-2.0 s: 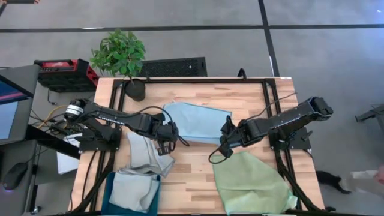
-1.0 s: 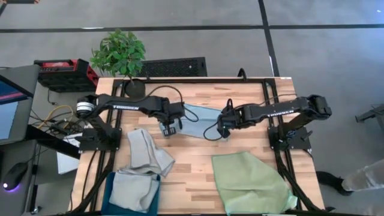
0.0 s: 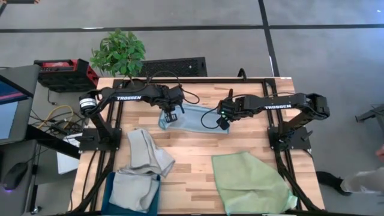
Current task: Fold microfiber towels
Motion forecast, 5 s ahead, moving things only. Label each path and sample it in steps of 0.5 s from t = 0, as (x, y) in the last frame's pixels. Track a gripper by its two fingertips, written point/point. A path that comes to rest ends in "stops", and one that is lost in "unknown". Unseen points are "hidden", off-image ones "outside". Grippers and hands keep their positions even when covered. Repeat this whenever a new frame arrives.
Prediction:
light blue microfiber towel: (194, 119) (194, 119) (194, 119) (194, 119) (194, 119) (194, 119) (191, 119) (185, 118) (179, 116) (177, 115) (175, 113)
robot's left gripper: (171, 107)/(171, 107) (170, 104)/(170, 106) (169, 111)/(170, 115) (170, 112)/(172, 116) (170, 109)/(171, 113) (171, 108)/(173, 113) (171, 109)/(173, 113) (171, 110)/(173, 114) (171, 111)/(173, 115) (168, 110)/(170, 114) (164, 105)/(166, 110)
robot's right gripper: (228, 115)/(228, 115) (227, 116)/(229, 114) (224, 123)/(229, 117) (222, 135)/(222, 127) (223, 135)/(224, 127) (224, 135)/(225, 127) (222, 136)/(223, 129) (217, 127)/(217, 126) (191, 113)/(191, 113) (174, 103)/(174, 103) (169, 106)/(169, 105)

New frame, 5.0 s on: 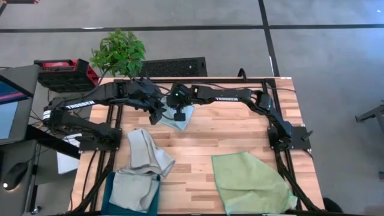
light blue microfiber towel: (175, 113) (175, 114) (175, 114) (175, 114) (175, 114) (175, 114) (175, 114) (169, 119) (163, 124) (155, 138) (147, 155)
robot's left gripper: (164, 105)/(166, 110) (164, 105)/(166, 110) (158, 108)/(160, 113) (160, 120)/(160, 125) (172, 123)/(172, 127) (175, 123)/(175, 127) (174, 122)/(174, 126) (172, 127)/(172, 127) (161, 132)/(161, 132) (148, 143)/(148, 143) (137, 158)/(137, 158)
robot's right gripper: (169, 106)/(169, 105) (168, 108)/(168, 104) (174, 115)/(174, 107) (188, 114)/(189, 105) (188, 114)/(189, 105) (188, 114)/(189, 105) (188, 114)/(189, 105) (189, 113)/(190, 104) (195, 113)/(196, 104) (196, 118)/(198, 109) (196, 123)/(198, 114)

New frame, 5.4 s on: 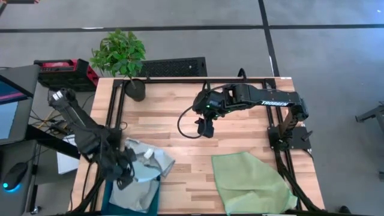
light blue microfiber towel: (140, 169) (136, 184) (135, 188) stops
green microfiber towel: (250, 185) (250, 185) (250, 185) (250, 185) (250, 185) (250, 185) (250, 185) (249, 185) (248, 184) (247, 183) (234, 171)
robot's left gripper: (131, 179)/(131, 179) (132, 201)/(132, 201) (133, 206)/(133, 206) (132, 203)/(134, 208) (140, 170)/(142, 175) (181, 143)/(181, 147) (202, 145)/(202, 148) (214, 155)/(213, 158) (216, 154)/(215, 158) (210, 153)/(210, 155) (198, 138)/(198, 138)
robot's right gripper: (196, 123)/(198, 114) (196, 127)/(197, 117) (196, 127)/(197, 117) (204, 127)/(205, 117) (230, 134)/(233, 124) (236, 125)/(240, 116) stops

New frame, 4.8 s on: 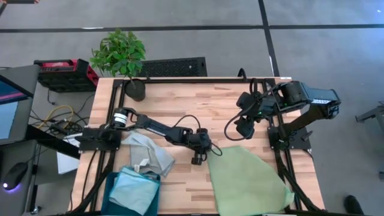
green microfiber towel: (246, 183) (216, 154) (211, 148) (206, 142) (206, 142) (206, 142) (206, 141) (201, 137) (194, 133) (190, 128) (185, 124)
robot's left gripper: (205, 149)/(205, 149) (185, 120)/(185, 120) (182, 108)/(182, 108) (181, 107)/(181, 107) (183, 109)/(183, 109) (183, 108)/(183, 108) (182, 106)/(182, 106) (177, 101)/(177, 101) (173, 97)/(173, 97) (172, 90)/(172, 90) (170, 82)/(170, 82)
robot's right gripper: (235, 123)/(239, 115) (233, 118)/(238, 109) (218, 115)/(220, 107) (205, 112)/(204, 105) (198, 115)/(196, 110) (195, 116)/(192, 111) (203, 122)/(199, 118) (205, 123)/(202, 120) (207, 124)/(204, 121) (204, 124)/(201, 121) (200, 124)/(198, 121)

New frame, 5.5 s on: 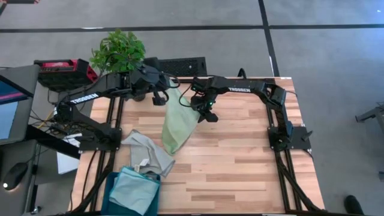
green microfiber towel: (181, 119) (181, 117) (181, 115) (181, 113) (189, 103) (198, 94) (203, 92) (204, 102) (204, 113) (204, 116) (204, 117)
robot's left gripper: (169, 77)/(169, 77) (166, 69)/(166, 69) (165, 69)/(165, 69) (156, 78)/(156, 78) (151, 84)/(151, 84) (160, 87)/(160, 87) (167, 65)/(167, 65) (170, 89)/(170, 89) (169, 120)/(169, 120) (168, 143)/(168, 143) (169, 129)/(169, 129)
robot's right gripper: (198, 123)/(196, 120) (198, 123)/(196, 120) (196, 121)/(196, 121) (203, 116)/(202, 116) (214, 98)/(214, 98) (225, 79)/(225, 79) (234, 61)/(234, 61) (239, 90)/(240, 89) (236, 122)/(237, 121) (231, 143)/(231, 142) (230, 129)/(230, 129)

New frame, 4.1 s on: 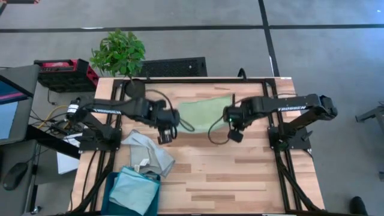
green microfiber towel: (204, 115) (204, 116) (204, 118) (203, 119) (203, 118) (203, 118) (203, 118) (203, 118) (202, 118) (205, 118) (215, 116)
robot's left gripper: (170, 125)/(170, 125) (168, 143)/(168, 143) (169, 126)/(169, 126) (168, 114)/(168, 114) (170, 108)/(170, 109) (169, 110)/(171, 114) (175, 129)/(175, 133) (174, 131)/(173, 135) (172, 130)/(172, 134) (176, 126)/(176, 126) (198, 116)/(198, 116)
robot's right gripper: (235, 127)/(235, 127) (232, 142)/(232, 142) (230, 126)/(230, 126) (231, 112)/(231, 112) (231, 108)/(231, 107) (228, 107)/(230, 103) (223, 113)/(226, 108) (222, 117)/(224, 112) (222, 117)/(224, 113) (227, 116)/(229, 112) (231, 110)/(233, 106)

